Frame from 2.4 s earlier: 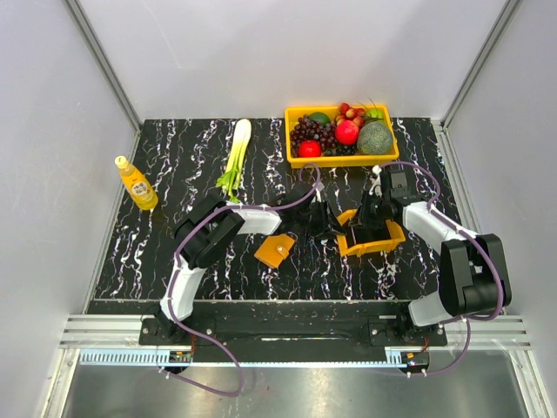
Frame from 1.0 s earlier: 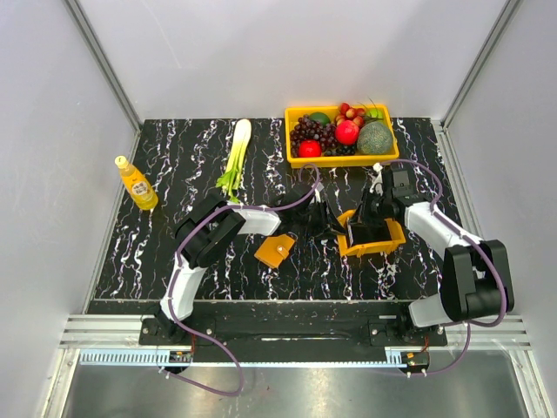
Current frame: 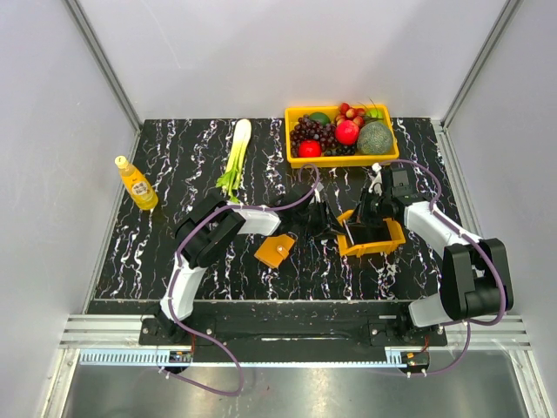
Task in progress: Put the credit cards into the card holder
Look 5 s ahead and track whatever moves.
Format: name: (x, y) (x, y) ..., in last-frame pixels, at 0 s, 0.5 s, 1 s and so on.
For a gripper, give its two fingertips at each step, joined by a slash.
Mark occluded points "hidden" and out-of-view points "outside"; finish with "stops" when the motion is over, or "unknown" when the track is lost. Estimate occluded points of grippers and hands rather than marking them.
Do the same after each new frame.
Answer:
robot's right gripper: (348, 223)/(348, 223) (345, 226)/(351, 228) (343, 225)/(345, 225) (340, 223)/(344, 224) (339, 223)/(344, 224) (340, 224)/(347, 226) (343, 225)/(347, 226) (347, 225)/(348, 225) (350, 226)/(362, 229) (354, 226)/(356, 226) (342, 222)/(344, 223)

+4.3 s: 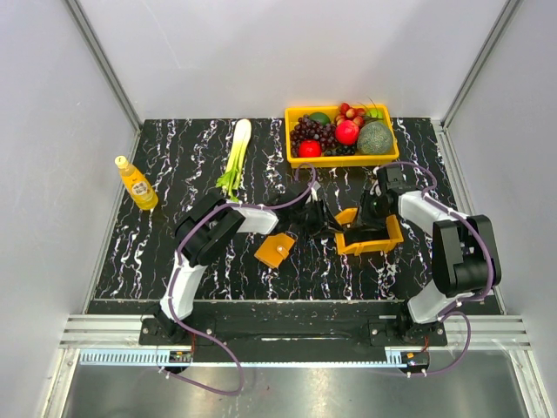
robot's right gripper: (352, 226)/(358, 228) (343, 220)/(344, 221) (348, 222)/(360, 226) (345, 223)/(361, 228) (352, 224)/(356, 226) (341, 221)/(343, 222) (341, 223)/(343, 224) (347, 223)/(347, 223) (346, 224)/(346, 224) stops

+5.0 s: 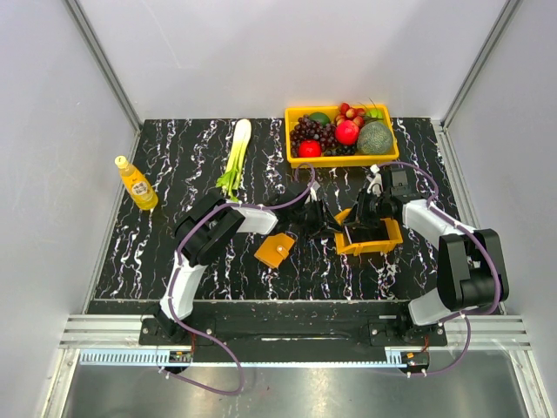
robot's right gripper: (342, 224)/(344, 224) (342, 223)/(343, 223) (341, 223)/(342, 223) (341, 222)/(341, 222) (345, 223)/(345, 223) (342, 223)/(342, 223) (345, 222)/(345, 222) (349, 222)/(349, 222) (359, 220)/(359, 220) (365, 215)/(365, 215) (358, 219)/(358, 219)

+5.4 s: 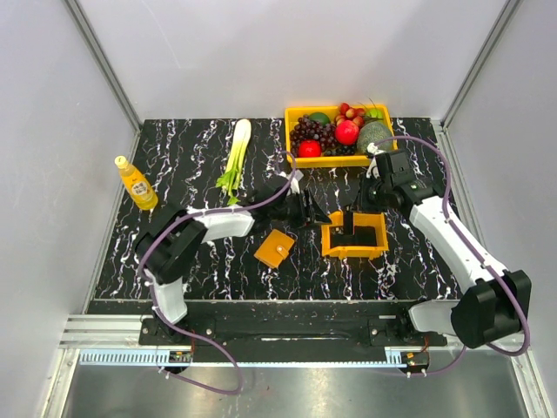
black credit card: (348, 221) (337, 214) (326, 208) (318, 202) (317, 201) (320, 202) (319, 202) (324, 208) (326, 211) stops
robot's left gripper: (320, 226)/(331, 221) (317, 219)/(327, 216) (318, 203)/(320, 203) (316, 201)/(316, 200) (316, 200)/(316, 200) (317, 199)/(317, 199) (315, 198)/(314, 197) (259, 222)/(283, 220) (247, 245)/(273, 257) (257, 251)/(280, 266) (267, 256)/(274, 261)
robot's right gripper: (352, 209)/(352, 209) (337, 203)/(337, 203) (329, 195)/(329, 195) (327, 192)/(327, 192) (326, 190)/(328, 191) (324, 195)/(326, 196) (325, 196)/(325, 196) (331, 202)/(331, 202) (332, 207)/(332, 207) stops

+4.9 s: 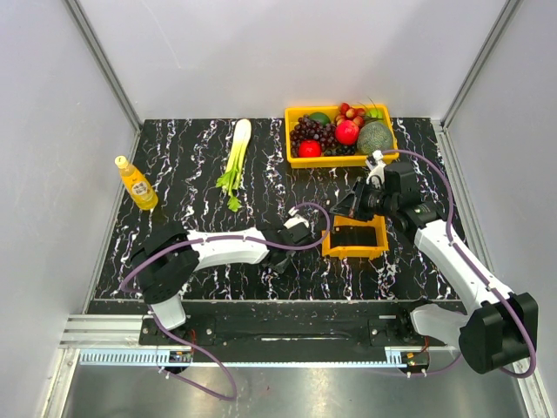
black credit card: (327, 215) (327, 217) (327, 217) (322, 219) (318, 221) (316, 221) (314, 223) (309, 233) (300, 235) (283, 237) (285, 240)
orange card holder: hidden hidden (274, 242) (277, 237) (280, 233) (280, 233) (282, 235) (285, 241) (268, 251) stops
robot's left gripper: (265, 255)/(275, 262) (272, 257)/(272, 257) (275, 246)/(275, 246) (276, 229)/(276, 229) (279, 237)/(279, 237) (278, 237)/(278, 237) (278, 237)/(278, 237) (277, 234)/(277, 234) (262, 259)/(262, 259) (265, 255)/(265, 255) (267, 255)/(267, 255)
robot's right gripper: (332, 211)/(332, 211) (332, 212)/(332, 212) (332, 212)/(332, 212) (327, 211)/(327, 211) (309, 221)/(309, 221) (315, 210)/(315, 210) (311, 210)/(311, 210) (308, 229)/(308, 229) (301, 234)/(301, 234) (285, 225)/(285, 225) (283, 240)/(283, 240)

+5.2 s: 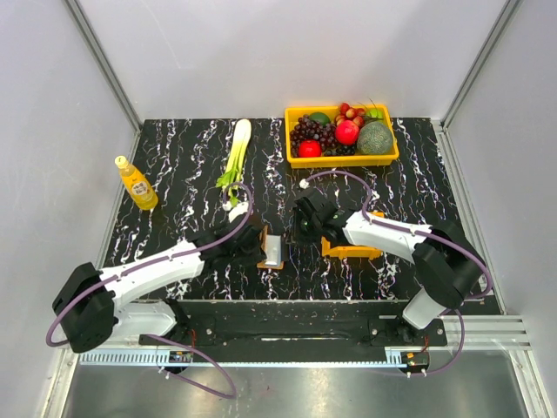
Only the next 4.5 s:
black credit card: (289, 241) (289, 242) (286, 241) (284, 242) (280, 241) (273, 240) (274, 236) (275, 232) (279, 228) (283, 224)
robot's left gripper: (264, 255)/(264, 255) (259, 255)/(259, 255) (256, 255)/(256, 255) (255, 256)/(255, 256) (249, 259)/(249, 259) (238, 266)/(238, 266) (238, 266)/(238, 266) (244, 255)/(244, 255) stops
robot's right gripper: (288, 241)/(288, 241) (288, 244)/(288, 244) (287, 233)/(287, 233) (288, 236)/(288, 236) (284, 235)/(284, 235) (276, 234)/(276, 234) (276, 240)/(276, 240) (280, 229)/(280, 229) (286, 227)/(286, 227) (289, 219)/(289, 219)

